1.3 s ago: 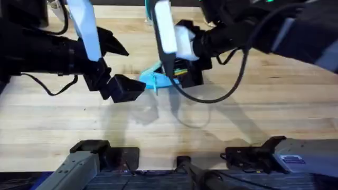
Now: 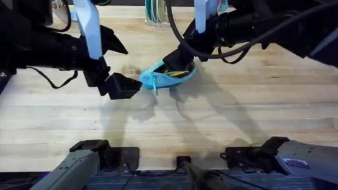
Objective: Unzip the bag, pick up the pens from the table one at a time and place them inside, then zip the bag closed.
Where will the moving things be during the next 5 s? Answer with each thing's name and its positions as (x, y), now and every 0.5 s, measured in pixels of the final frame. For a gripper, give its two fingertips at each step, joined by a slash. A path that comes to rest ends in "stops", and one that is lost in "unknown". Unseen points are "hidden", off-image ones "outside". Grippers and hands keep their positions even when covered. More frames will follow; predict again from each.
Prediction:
robot's left gripper: (129, 53)/(143, 80) (120, 58)/(130, 88) (125, 63)/(132, 91) (131, 66)/(136, 90) stops
robot's right gripper: (165, 56)/(182, 34) (165, 55)/(183, 33) (163, 51)/(185, 36) (165, 42)/(190, 33) (167, 50)/(194, 54) (154, 69)/(183, 67) (147, 74)/(175, 68) (143, 76)/(169, 69) (139, 81)/(166, 74) (138, 81)/(164, 76) (134, 81)/(158, 77)

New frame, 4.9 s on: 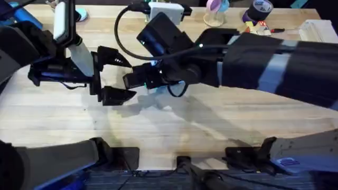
robot's left gripper: (132, 67)/(136, 90) (132, 67)/(136, 90) (132, 67)/(136, 90) (132, 67)/(136, 90) (132, 67)/(136, 90) (131, 63)/(136, 87) (142, 61)/(146, 81) (149, 59)/(152, 77) (151, 68)/(151, 69) stops
robot's right gripper: (134, 82)/(160, 77) (142, 75)/(159, 73) (151, 73)/(155, 73) (154, 73)/(154, 73) (152, 63)/(152, 63) (150, 61)/(150, 61) (148, 59)/(148, 59) (148, 59)/(148, 59) (155, 58)/(155, 58) (197, 41)/(197, 41) (214, 43)/(216, 43)

